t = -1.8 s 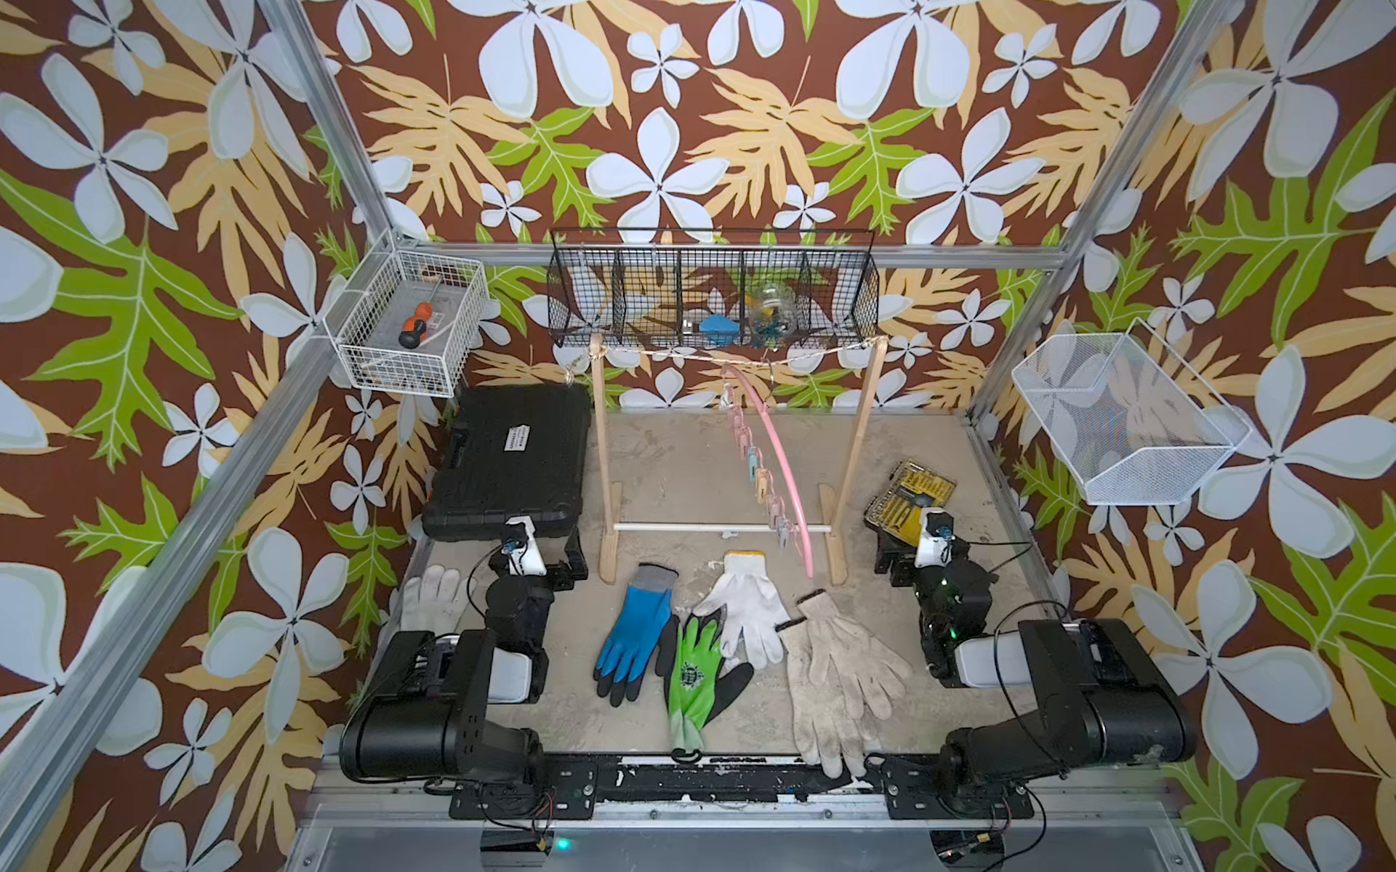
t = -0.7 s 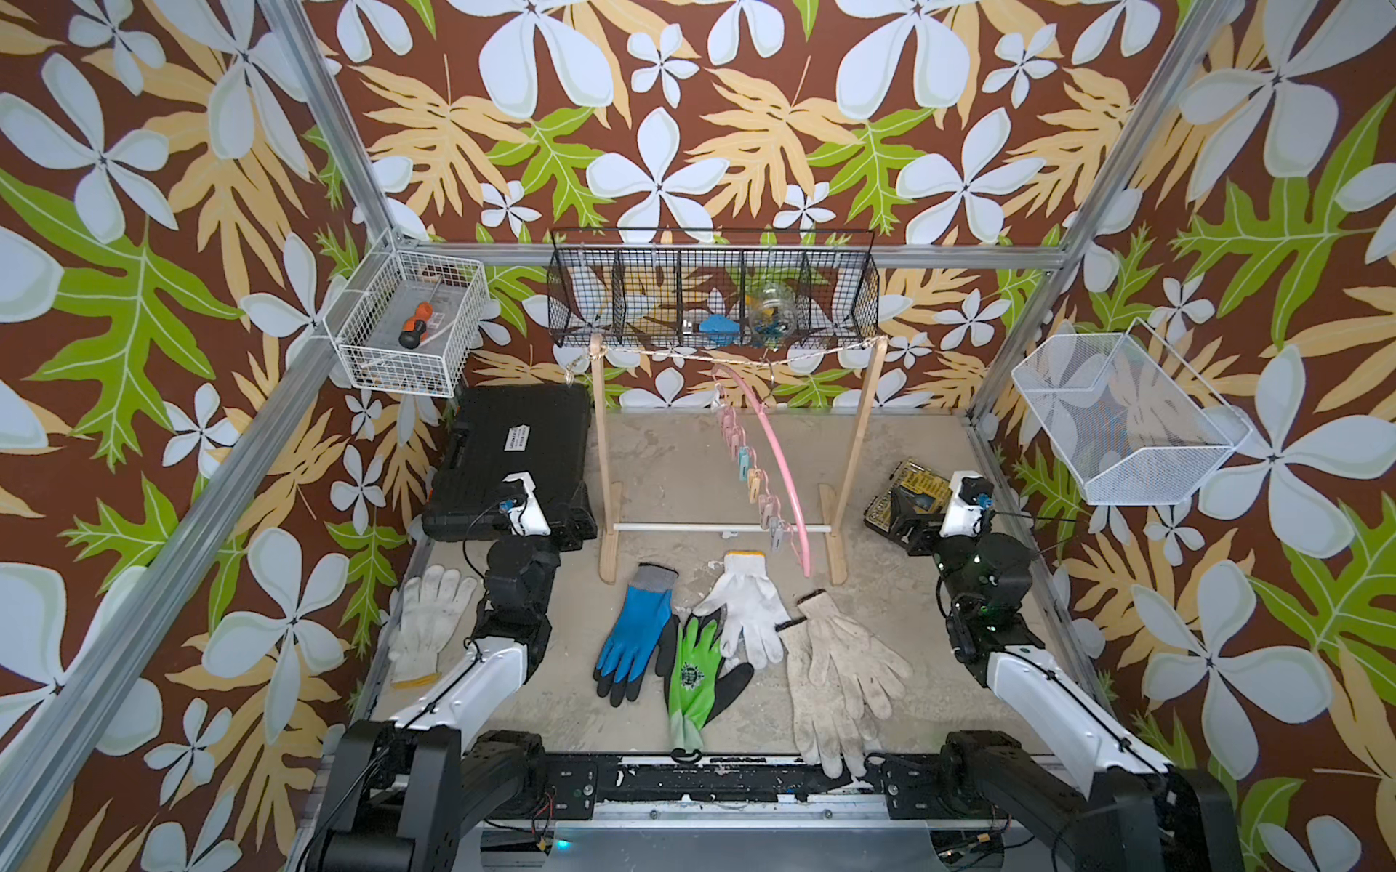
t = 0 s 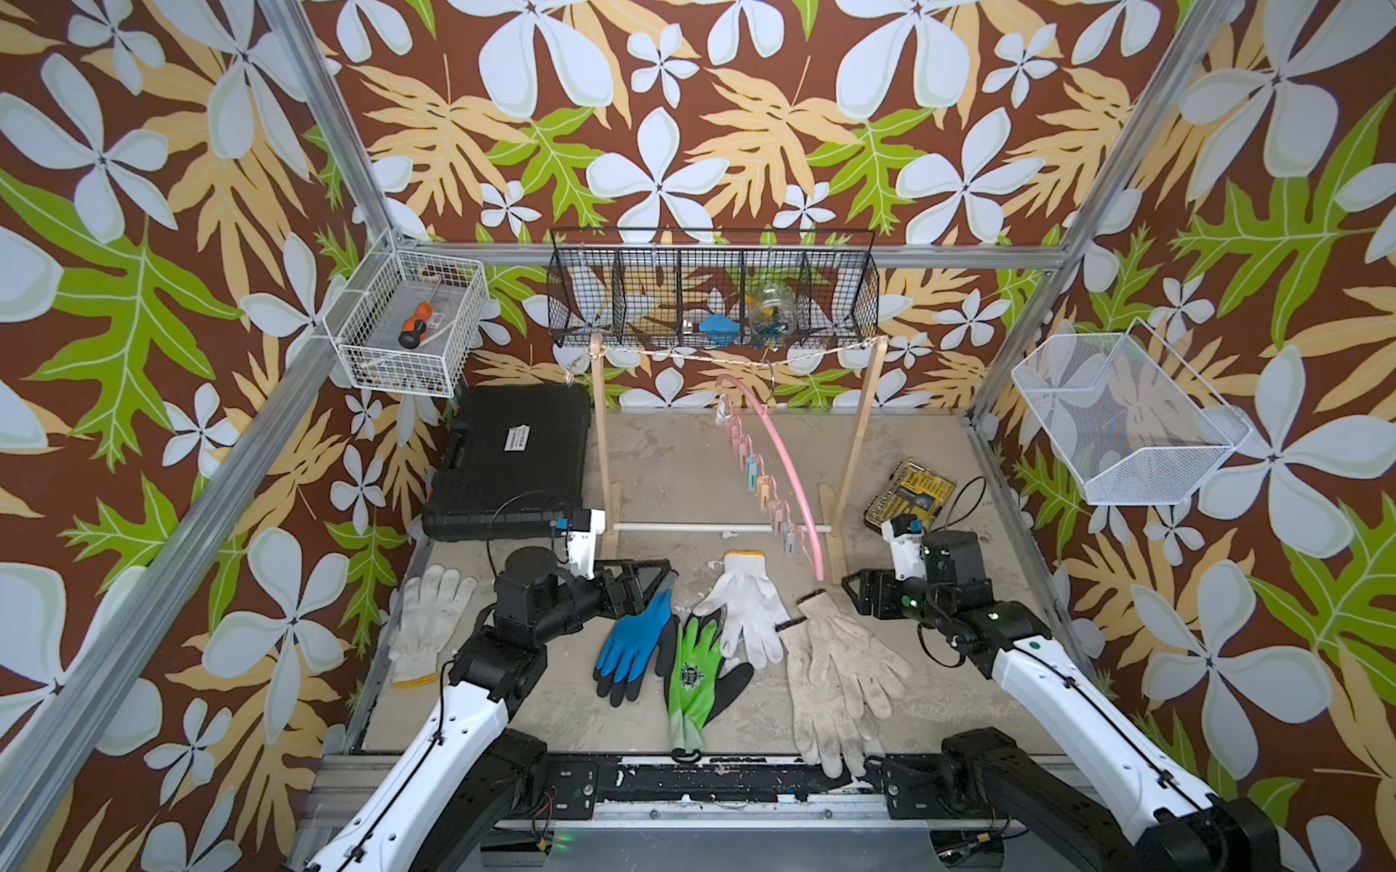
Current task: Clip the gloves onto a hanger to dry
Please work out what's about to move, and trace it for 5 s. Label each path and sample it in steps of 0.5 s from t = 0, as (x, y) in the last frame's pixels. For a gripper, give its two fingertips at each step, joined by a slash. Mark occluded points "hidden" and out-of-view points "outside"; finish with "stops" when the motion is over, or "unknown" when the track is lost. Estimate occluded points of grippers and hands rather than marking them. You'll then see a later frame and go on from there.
dirty beige knit glove: (855, 652) (855, 652) (855, 652) (855, 652) (847, 630) (831, 608) (822, 612) stops
robot's left gripper: (634, 564)/(667, 565) (675, 587)/(698, 589) (689, 587)/(712, 590) (692, 587)/(715, 590) (695, 581)/(719, 586) (697, 540)/(722, 560) (733, 552)/(757, 576) (769, 549)/(784, 566) (774, 547)/(788, 562) (772, 538)/(786, 554) (774, 530)/(788, 544)
robot's right gripper: (843, 582)/(879, 582) (824, 601)/(854, 601) (813, 602)/(838, 601) (821, 601)/(828, 600) (828, 581)/(829, 581) (828, 537)/(829, 536) (827, 565)/(828, 565) stops

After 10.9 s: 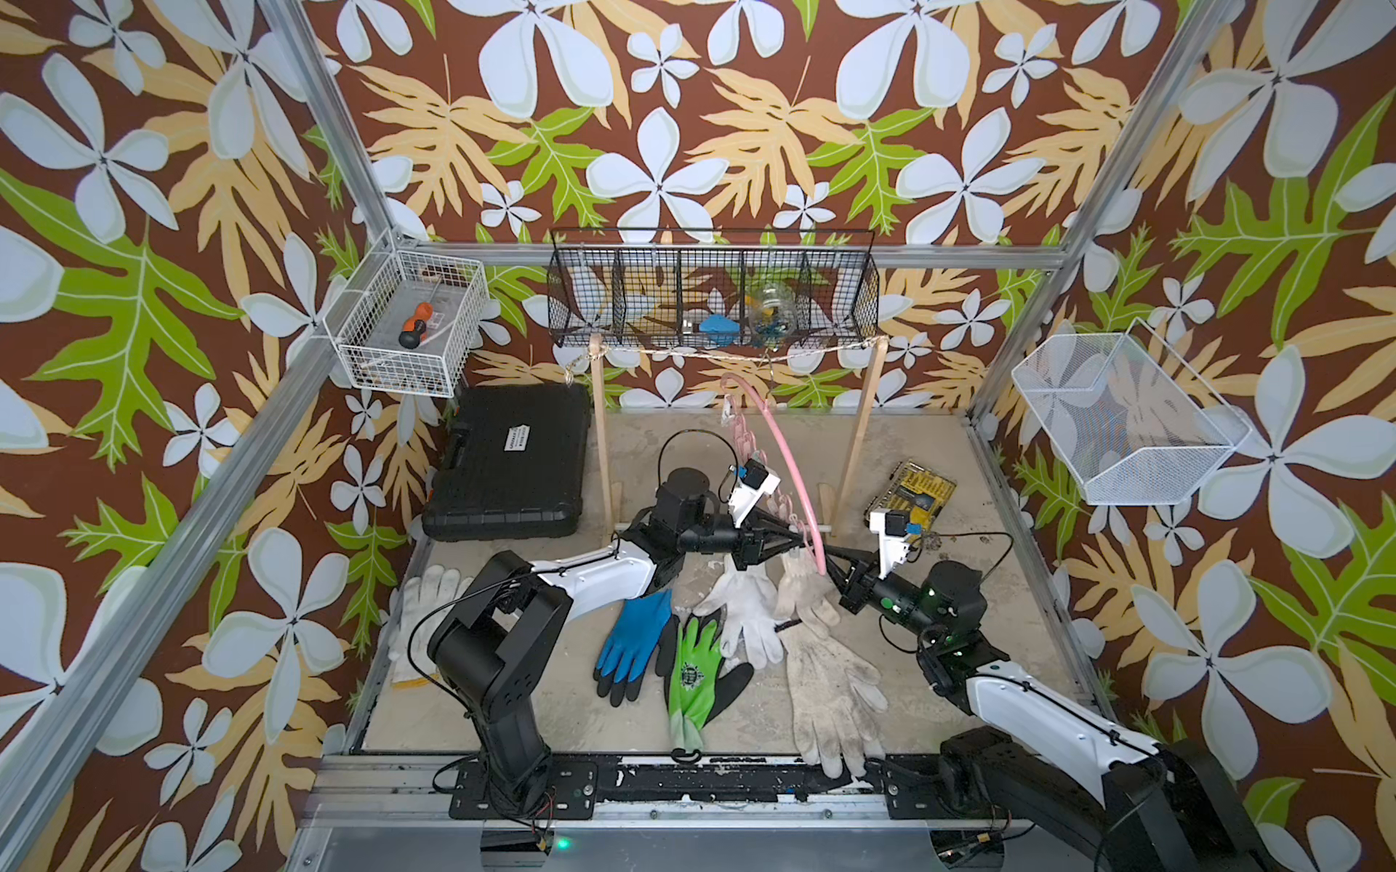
beige knit glove with dark cuff edge: (827, 695) (827, 695) (827, 695) (827, 695) (827, 695) (827, 695) (827, 695) (827, 695) (835, 679) (857, 639) (861, 599)
robot's left gripper: (795, 532)/(800, 540) (793, 530)/(800, 541) (791, 529)/(800, 542) (778, 524)/(795, 548) (748, 544)/(771, 571) (733, 563)/(758, 588) (734, 562)/(759, 586) (735, 561)/(760, 585) (735, 555)/(761, 578) (726, 546)/(752, 567) (732, 541)/(752, 563)
robot's right gripper: (816, 550)/(816, 549) (814, 550)/(816, 549) (813, 551)/(818, 548) (813, 551)/(827, 542) (819, 591)/(842, 587) (823, 646)/(846, 649) (816, 647)/(834, 647) (825, 651)/(828, 650) (826, 644)/(827, 644) (872, 611)/(873, 611) (884, 568)/(885, 568)

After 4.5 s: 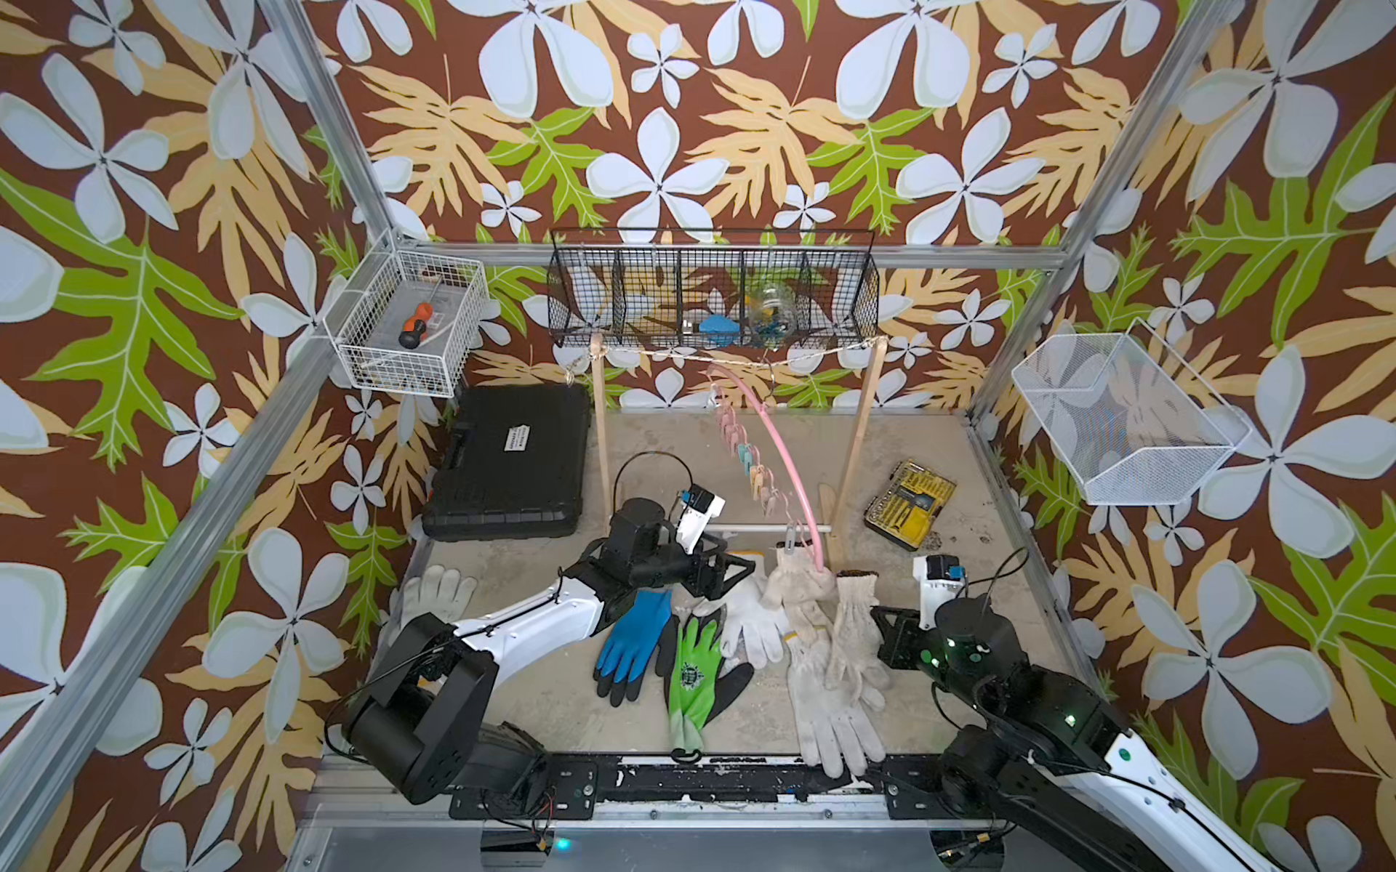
beige knit glove with dark cuff edge: (857, 639) (861, 599) (853, 556) (833, 549) (825, 557) (817, 565) (814, 568) stops
robot's left gripper: (726, 546)/(752, 567) (732, 541)/(752, 563) (742, 523)/(760, 540) (748, 509)/(767, 525) (760, 498)/(778, 517) (770, 498)/(782, 512) stops
robot's right gripper: (872, 611)/(873, 611) (884, 568)/(885, 568) (865, 533)/(866, 533) (836, 527)/(837, 527) (823, 541)/(824, 541) (817, 544)/(817, 544) stops

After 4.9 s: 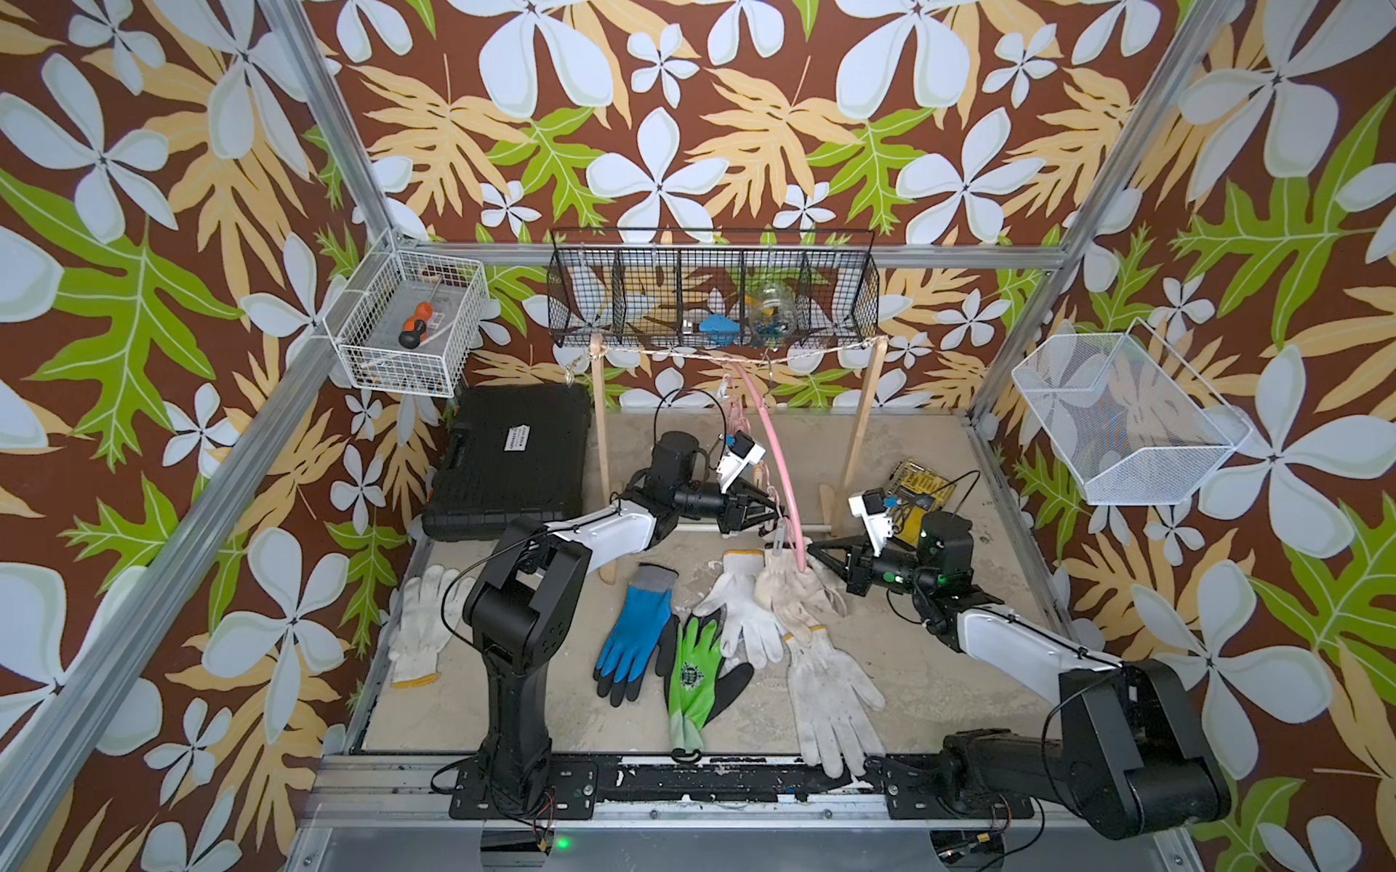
beige knit glove with dark cuff edge: (807, 571) (803, 573) (799, 573) (800, 568) (806, 563) (814, 561) (814, 562) (810, 575) (818, 600) (835, 607) (853, 608)
robot's right gripper: (810, 549)/(810, 548) (805, 554)/(806, 553) (802, 551)/(803, 551) (802, 543)/(802, 543) (805, 537)/(806, 536) (808, 532)/(808, 532) (808, 531)/(808, 531) (809, 557)/(810, 556) (851, 595)/(852, 596) (874, 615)/(892, 622) (843, 614)/(872, 619)

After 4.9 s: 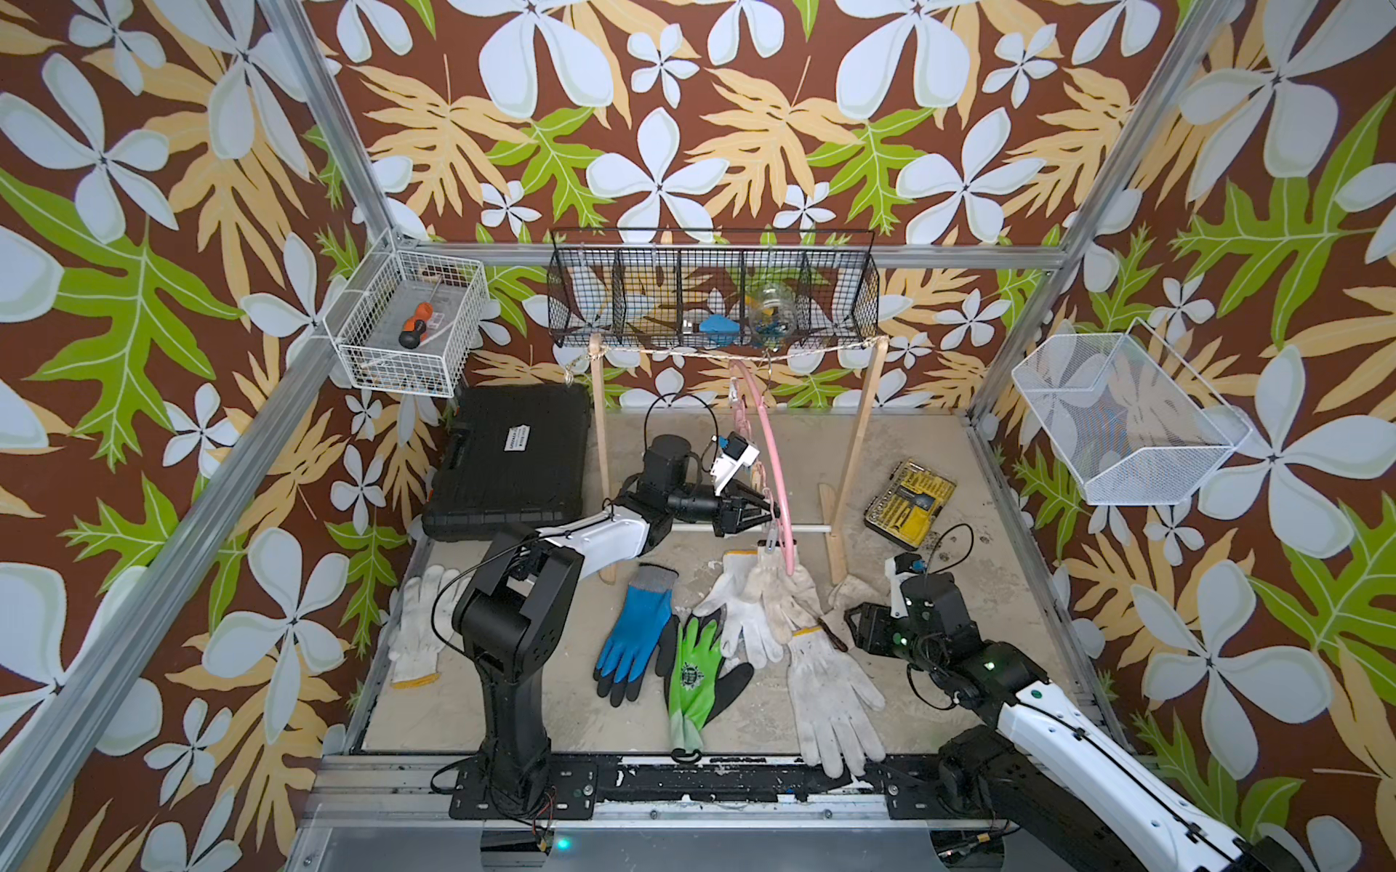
beige knit glove with dark cuff edge: (853, 608) (853, 608) (853, 608) (845, 595) (830, 569) (818, 560) (809, 558) (798, 558) stops
robot's right gripper: (847, 615)/(874, 620) (846, 643)/(874, 655) (846, 634)/(861, 647) (852, 613)/(853, 614) (840, 549)/(841, 550) (819, 530)/(820, 530) (799, 534)/(799, 535) (791, 522)/(792, 523) stops

